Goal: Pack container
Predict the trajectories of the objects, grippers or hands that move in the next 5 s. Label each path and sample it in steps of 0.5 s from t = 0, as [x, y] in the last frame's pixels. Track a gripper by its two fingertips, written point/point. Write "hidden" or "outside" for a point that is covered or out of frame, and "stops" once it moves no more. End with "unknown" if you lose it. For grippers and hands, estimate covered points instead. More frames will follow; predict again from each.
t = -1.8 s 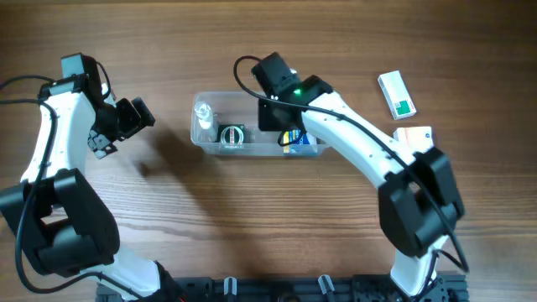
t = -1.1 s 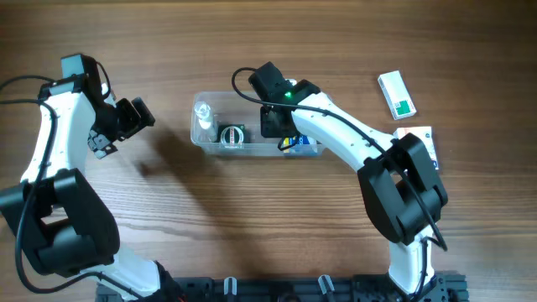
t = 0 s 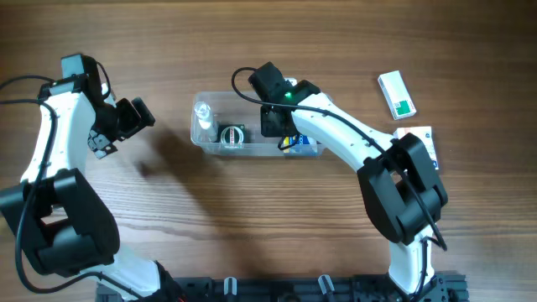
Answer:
white Hansaplast box: [416, 150] [416, 150] [416, 150] [416, 150] [416, 150] [416, 150] [415, 150] [408, 150] [402, 149] [400, 148] [399, 142]
right gripper: [283, 127]/[317, 125] [281, 127]/[321, 125] [313, 113]/[357, 111] [358, 101]/[406, 100] [405, 115]/[454, 118] [393, 140]/[441, 140] [392, 147]/[438, 143] [388, 149]/[429, 147] [383, 143]/[423, 147] [381, 142]/[420, 145] [381, 137]/[420, 141]

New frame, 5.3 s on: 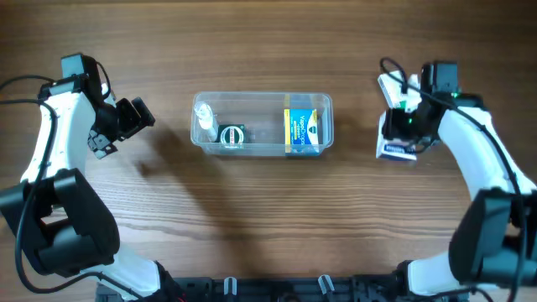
white Hansaplast box: [399, 137] [314, 98] [268, 120] [269, 120] [268, 125] [267, 129] stops
right gripper: [380, 131]/[419, 136] [294, 99]/[335, 96] [250, 121]/[288, 120] [250, 120]/[288, 120] [249, 124]/[286, 125] [249, 127]/[285, 128] [249, 129]/[285, 130] [250, 130]/[285, 131] [250, 132]/[285, 133] [255, 127]/[288, 128] [283, 111]/[319, 113]

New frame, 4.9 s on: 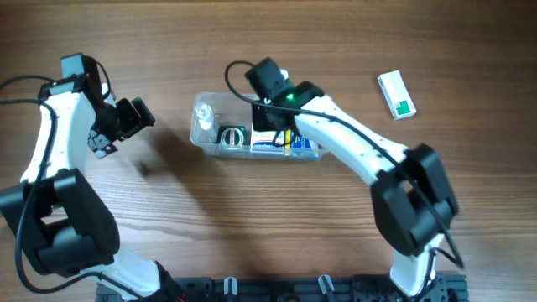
slim white and green box: [397, 95] [397, 95] [397, 95] [397, 95] [397, 95] [396, 94] [376, 91] [322, 91] [290, 118] [291, 137] [291, 137]
right gripper: [256, 121]/[291, 122] [391, 74]/[431, 77] [390, 89]/[423, 83] [387, 94]/[417, 85] [386, 99]/[412, 91] [385, 98]/[407, 90] [366, 98]/[387, 87] [317, 104]/[331, 84] [289, 131]/[297, 108] [289, 147]/[294, 127] [292, 137]/[302, 112]

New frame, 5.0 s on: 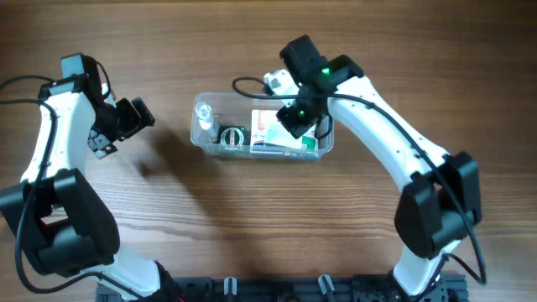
left gripper: [115, 107]/[111, 149] [115, 107]/[111, 149] [115, 107]/[111, 149] [115, 107]/[111, 149] [115, 107]/[111, 149] [115, 107]/[111, 149] [115, 107]/[111, 149] [115, 107]/[111, 149] [115, 107]/[111, 149] [115, 107]/[111, 149] [92, 128]/[106, 150]
right gripper: [292, 137]/[302, 112] [289, 140]/[308, 130] [287, 139]/[306, 130] [340, 148]/[388, 125] [383, 188]/[443, 159] [392, 194]/[450, 171] [383, 164]/[437, 151] [374, 153]/[424, 146] [367, 156]/[416, 149] stops

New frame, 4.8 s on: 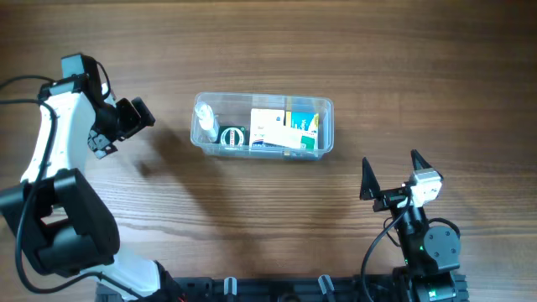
left gripper: [115, 107]/[111, 149] [57, 159]/[98, 150] [58, 244]/[117, 218] [82, 224]/[140, 212] [100, 177]/[155, 173] [122, 167]/[173, 166] [139, 158]/[187, 160] stops

